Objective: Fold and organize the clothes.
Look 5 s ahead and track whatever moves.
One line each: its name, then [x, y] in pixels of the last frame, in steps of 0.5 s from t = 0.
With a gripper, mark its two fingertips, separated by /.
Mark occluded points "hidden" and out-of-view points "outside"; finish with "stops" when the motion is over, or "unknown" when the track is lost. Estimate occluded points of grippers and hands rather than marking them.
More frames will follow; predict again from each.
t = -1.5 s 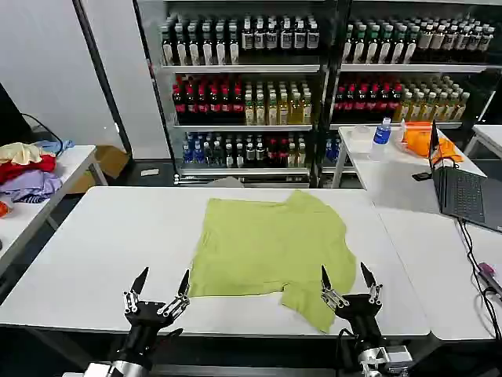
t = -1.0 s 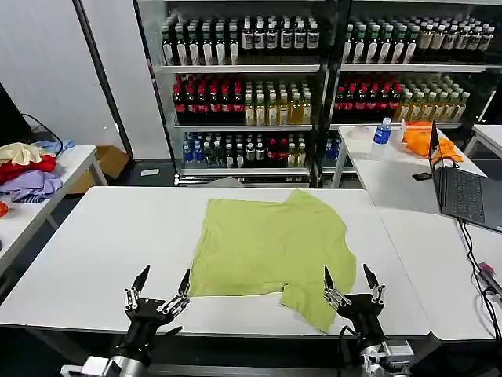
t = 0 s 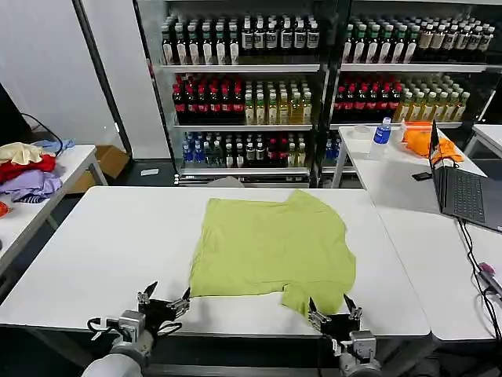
green T-shirt: [276, 252] [276, 253] [276, 253] [276, 253] [276, 252] [276, 251] [275, 246] stops
robot's left gripper: [163, 282]/[191, 286] [186, 286]/[188, 286] [191, 291]/[193, 291] [192, 292]/[195, 293] [189, 290]/[192, 290] [191, 278]/[194, 278] [199, 260]/[201, 261] [202, 249]/[209, 250] [192, 241]/[217, 246] [190, 250]/[215, 255] [200, 265]/[212, 267]
robot's right gripper: [308, 303]/[336, 299] [323, 309]/[323, 309] [324, 312]/[324, 312] [329, 309]/[329, 309] [341, 294]/[341, 294] [338, 267]/[338, 267] [331, 241]/[331, 241] [329, 238]/[329, 238] [314, 246]/[339, 239] [329, 242]/[356, 237] [341, 258]/[368, 256]

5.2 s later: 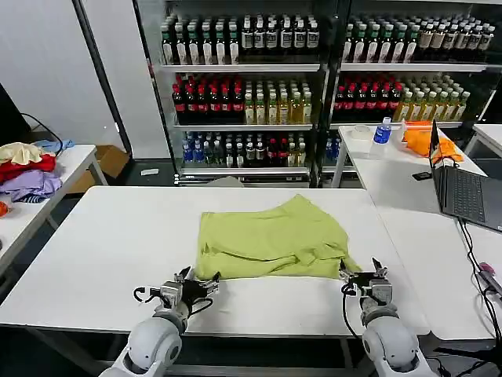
green T-shirt: [275, 242] [275, 243] [276, 246] [278, 260] [280, 278] [280, 279] [280, 280] [280, 280] [278, 279] [274, 278] [271, 277]
robot's left gripper: [206, 268]/[207, 268] [206, 270]/[207, 270] [203, 270]/[204, 270] [200, 283]/[200, 283] [182, 298]/[211, 305] [169, 285]/[199, 291] [172, 253]/[198, 257] [184, 237]/[208, 240] [200, 239]/[201, 239] [200, 241]/[201, 241] [196, 239]/[197, 239]
robot's right gripper: [351, 262]/[351, 262] [342, 271]/[342, 271] [345, 275]/[345, 275] [357, 294]/[357, 294] [349, 299]/[378, 293] [344, 268]/[373, 263] [318, 232]/[343, 228] [301, 218]/[323, 215] [302, 223]/[302, 223] [302, 226]/[302, 226] [309, 217]/[309, 217]

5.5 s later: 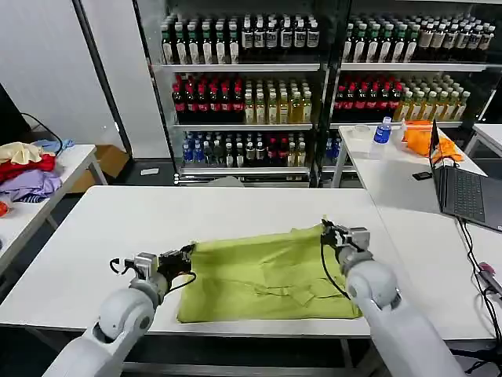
green T-shirt: [271, 276] [275, 287] [278, 291] [278, 291] [278, 291] [279, 291] [262, 288] [219, 281] [201, 277] [218, 279] [229, 281]
robot's left gripper: [194, 243]/[195, 243] [196, 264]/[197, 264] [183, 273]/[208, 279] [179, 271]/[204, 276] [191, 278]/[214, 279] [207, 283]/[207, 283] [198, 281]/[199, 281] [136, 256]/[137, 256] [150, 236]/[150, 236] [204, 246]/[205, 246] [231, 257]/[252, 251]
robot's right gripper: [326, 223]/[326, 223] [346, 243]/[346, 243] [333, 262]/[360, 260] [338, 263]/[366, 260] [342, 268]/[371, 266] [345, 269]/[374, 268] [348, 267]/[377, 265] [347, 263]/[376, 261] [344, 263]/[373, 261] [340, 264]/[368, 262] [340, 262]/[368, 260]

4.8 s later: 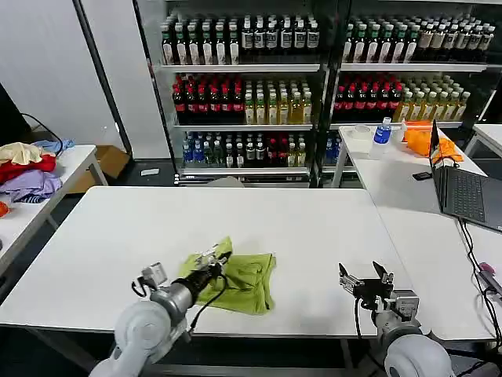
green T-shirt: [229, 280] [229, 281] [228, 281] [229, 281] [230, 281] [231, 281] [199, 269] [114, 237] [124, 250] [160, 252] [195, 249]
robot's left gripper: [219, 255]/[239, 248] [239, 250]/[259, 244] [205, 254]/[226, 250] [183, 266]/[204, 261] [202, 267]/[203, 266] [205, 270]/[205, 270] [185, 254]/[186, 254] [97, 206]/[98, 206] [146, 241]/[147, 241] [206, 247]/[207, 248] [240, 222]/[264, 231]
robot's right gripper: [339, 263]/[368, 261] [339, 263]/[367, 261] [337, 260]/[366, 257] [340, 259]/[369, 257] [341, 260]/[370, 258] [343, 263]/[372, 261] [347, 262]/[377, 260] [347, 258]/[377, 256] [352, 264]/[383, 263] [356, 268]/[387, 267] [350, 264]/[380, 262]

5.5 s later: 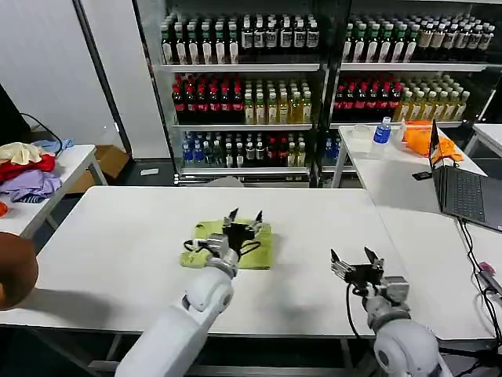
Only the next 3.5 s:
green T-shirt: [230, 245] [230, 244] [229, 244] [237, 241] [264, 232] [271, 229] stops
robot's left gripper: [242, 207]/[267, 210] [192, 209]/[218, 209] [169, 214]/[196, 212] [164, 214]/[191, 213] [165, 216]/[191, 215] [166, 216]/[193, 215] [165, 218]/[192, 217] [167, 218]/[195, 219]
robot's right gripper: [331, 249]/[359, 247] [283, 232]/[308, 231] [256, 233]/[256, 233] [256, 229]/[256, 229] [277, 218]/[299, 219] [299, 208]/[322, 205] [315, 208]/[342, 204] [333, 219]/[363, 217]

